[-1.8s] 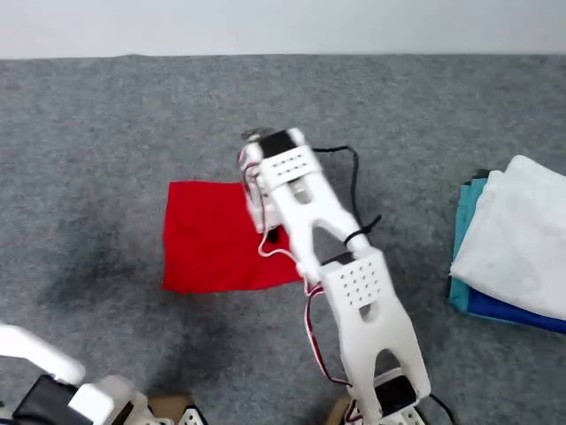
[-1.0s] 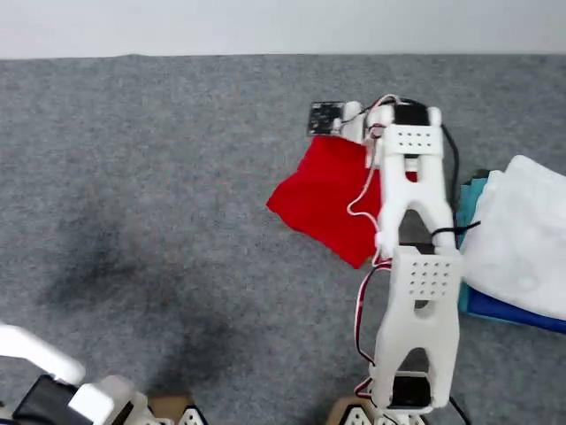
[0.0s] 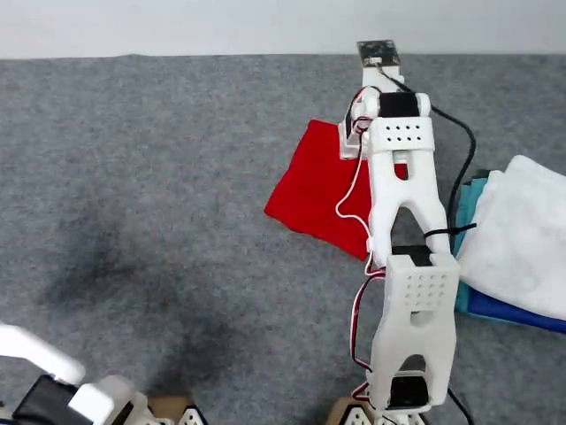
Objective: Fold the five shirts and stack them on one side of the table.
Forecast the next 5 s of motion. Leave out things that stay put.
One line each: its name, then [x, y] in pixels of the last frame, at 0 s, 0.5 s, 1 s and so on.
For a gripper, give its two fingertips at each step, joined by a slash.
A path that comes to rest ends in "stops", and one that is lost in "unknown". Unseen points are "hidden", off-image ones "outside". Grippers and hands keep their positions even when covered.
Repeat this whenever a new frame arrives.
folded red shirt: [341, 191] [341, 191] [342, 189] [341, 189] [351, 194] [415, 198] [480, 201] [516, 218] [526, 235] [527, 237] [527, 241]
right gripper: [392, 166]/[366, 168] [387, 176]/[366, 163] [384, 181]/[371, 173] [382, 185]/[374, 182] [392, 186]/[385, 185] [453, 188]/[445, 187] [513, 190]/[506, 188] [554, 209]/[547, 206] [564, 234]/[564, 231] [564, 236]/[564, 232] [564, 257]/[551, 253]

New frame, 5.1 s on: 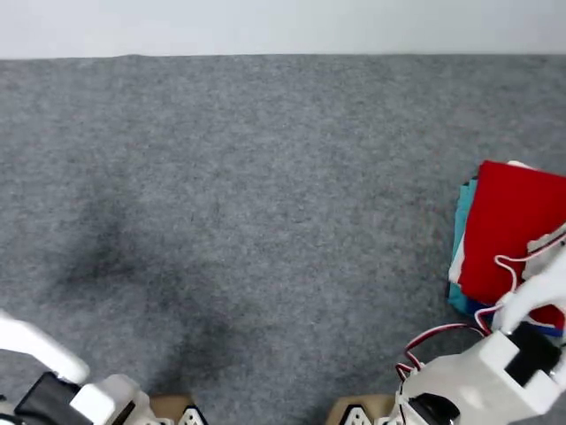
left gripper: outside outside outside outside outside outside [42, 282]/[53, 281] [62, 289]/[72, 287] [80, 299]/[89, 297] [103, 303]/[112, 301] [130, 297]/[139, 297]
right gripper: [563, 262]/[548, 259] [564, 260]/[560, 259] [564, 251]/[564, 251] [532, 230]/[521, 231] [524, 224]/[511, 225] [496, 233]/[484, 234] [480, 242]/[469, 242] [458, 254]/[447, 251] [424, 257]/[414, 253] [402, 285]/[391, 282] [393, 291]/[382, 289]

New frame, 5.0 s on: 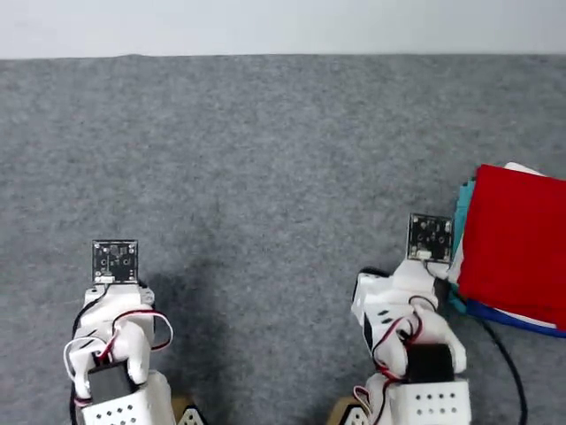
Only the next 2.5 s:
left gripper: [130, 297]/[139, 297] [131, 297]/[140, 297] [150, 296]/[159, 296] [157, 298]/[166, 299] stops
right gripper: [393, 291]/[382, 289] [385, 297]/[374, 296] [376, 302]/[366, 302] [379, 309]/[370, 309] stops

